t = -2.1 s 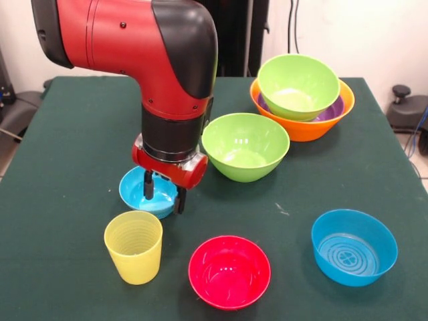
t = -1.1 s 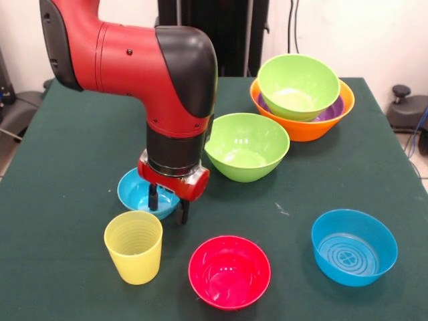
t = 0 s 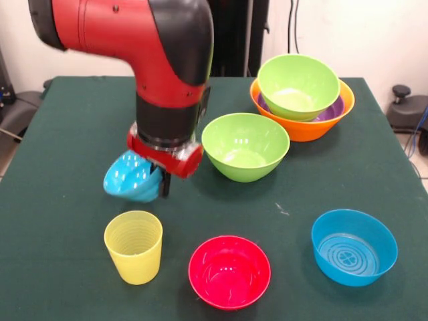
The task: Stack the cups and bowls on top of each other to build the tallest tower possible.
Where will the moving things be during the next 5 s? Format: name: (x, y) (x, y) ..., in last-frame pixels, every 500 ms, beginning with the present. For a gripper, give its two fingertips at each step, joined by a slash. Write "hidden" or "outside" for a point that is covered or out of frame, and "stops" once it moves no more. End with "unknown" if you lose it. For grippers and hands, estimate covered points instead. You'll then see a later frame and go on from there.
small light blue bowl: (133, 176) (144, 126) (177, 102) (237, 90) (249, 89) (258, 89) (269, 86) (282, 80) (281, 74) (278, 68) (294, 70)
gripper: (158, 197)/(158, 197) (171, 146)/(171, 146) (203, 124)/(203, 124) (261, 113)/(261, 113) (276, 111)/(276, 111) (275, 111)/(275, 111) (290, 107)/(290, 107) (302, 100)/(302, 100) (300, 93)/(300, 93) (297, 86)/(297, 86) (311, 87)/(311, 87)

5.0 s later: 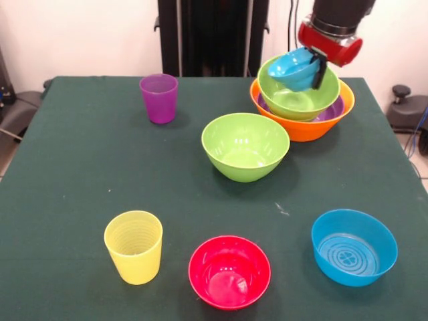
small light blue bowl: (294, 70) (301, 89) (302, 90) (308, 92) (310, 97) (298, 96) (298, 91) (304, 70) (304, 57) (280, 58) (253, 66)
light green bowl: (299, 87) (298, 87) (298, 87) (303, 87) (312, 86) (303, 86) stops
gripper: (311, 87)/(311, 87) (337, 90)/(321, 80) (330, 96)/(314, 85) (327, 105)/(311, 93) (324, 117)/(311, 107) (313, 114)/(313, 114) (313, 109)/(313, 109) (320, 83)/(320, 83) (320, 70)/(320, 70) (293, 70)/(293, 70) (262, 77)/(262, 77)

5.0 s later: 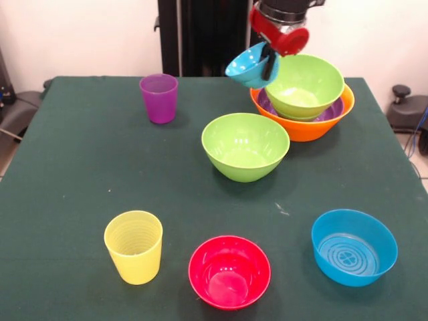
small light blue bowl: (253, 66) (250, 66) (273, 61) (282, 58) (286, 67) (300, 78) (306, 94) (302, 92) stops
gripper: (262, 77)/(262, 77) (261, 77)/(261, 77) (287, 72)/(287, 72) (297, 70)/(297, 70) (298, 80)/(298, 80) (317, 91)/(317, 91) (333, 107)/(315, 93) (337, 116)/(319, 101) (345, 121)/(326, 106) (356, 109)/(335, 94) (355, 87)/(334, 73)

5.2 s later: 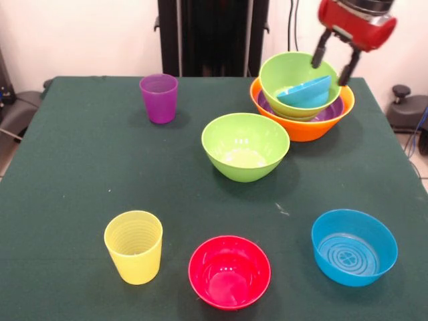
gripper: (339, 83)/(319, 70) (289, 86)/(274, 71) (275, 86)/(261, 72) (277, 83)/(264, 69) (276, 84)/(263, 70) (273, 86)/(260, 72) (273, 86)/(260, 72) (292, 86)/(278, 72) (308, 92)/(292, 79) (307, 99)/(292, 86) (302, 109)/(288, 95)

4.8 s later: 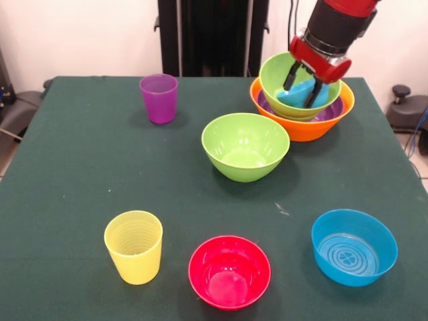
small light blue bowl: (303, 93) (295, 89) (293, 87) (297, 85) (299, 80) (292, 74) (273, 70) (267, 64) (265, 57) (265, 53) (266, 52)
gripper: (304, 105)/(289, 92) (297, 104)/(297, 104) (298, 104)/(298, 104) (302, 102)/(302, 102) (307, 94)/(307, 94) (297, 88)/(297, 88) (273, 83)/(273, 83) (268, 76)/(268, 76) (267, 68)/(267, 68) (266, 64)/(266, 64) (267, 63)/(267, 63)

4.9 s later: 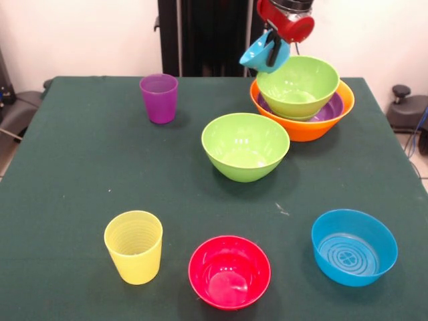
small light blue bowl: (265, 52) (268, 51) (286, 69) (288, 77) stops
gripper: (266, 63)/(266, 63) (270, 63)/(270, 63) (292, 66)/(282, 57) (292, 67)/(279, 55) (292, 67)/(279, 55) (289, 68)/(276, 56) (269, 71)/(257, 58) (262, 74)/(251, 61) (271, 73)/(260, 61) (273, 74)/(261, 62) (260, 87)/(249, 74)

